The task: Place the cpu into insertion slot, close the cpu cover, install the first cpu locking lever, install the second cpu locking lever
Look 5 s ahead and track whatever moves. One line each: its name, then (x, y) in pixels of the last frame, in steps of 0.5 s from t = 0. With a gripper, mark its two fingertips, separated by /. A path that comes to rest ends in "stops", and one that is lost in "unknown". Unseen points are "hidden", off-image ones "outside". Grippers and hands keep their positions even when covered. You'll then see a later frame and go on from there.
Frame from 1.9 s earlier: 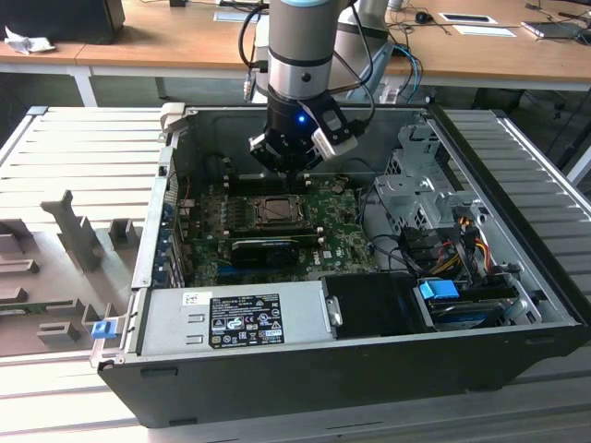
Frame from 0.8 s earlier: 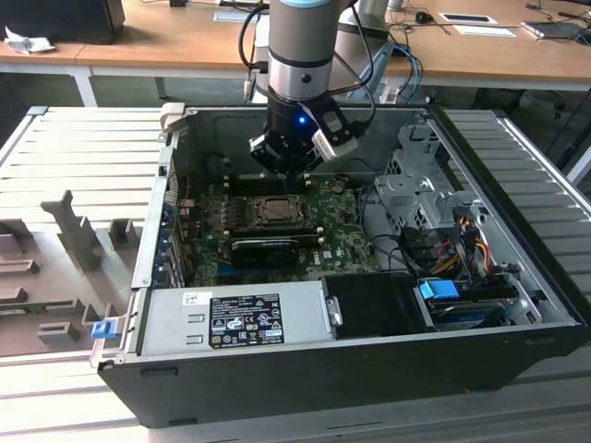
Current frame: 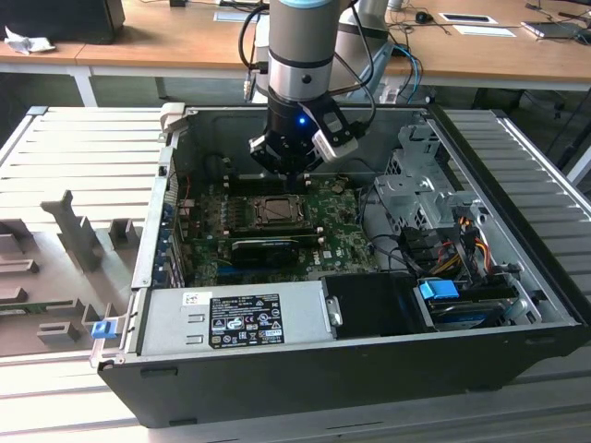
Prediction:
gripper: (293, 198)/(293, 198) (294, 198)/(293, 199) (294, 199)/(293, 199) (294, 200)/(294, 200) (294, 200)/(294, 200) (294, 201)/(294, 201) (294, 202)/(294, 202) (295, 203)/(294, 203) (295, 206)/(295, 206) (296, 211)/(296, 211) (296, 220)/(295, 220)

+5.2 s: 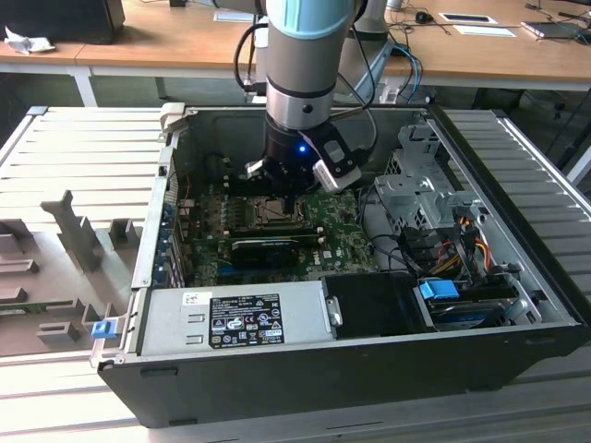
gripper: (294, 220)/(293, 220) (288, 224)/(288, 224) (275, 229)/(275, 229) (267, 234)/(267, 234) (265, 234)/(265, 234) (264, 236)/(264, 236) (261, 234)/(261, 234) stops

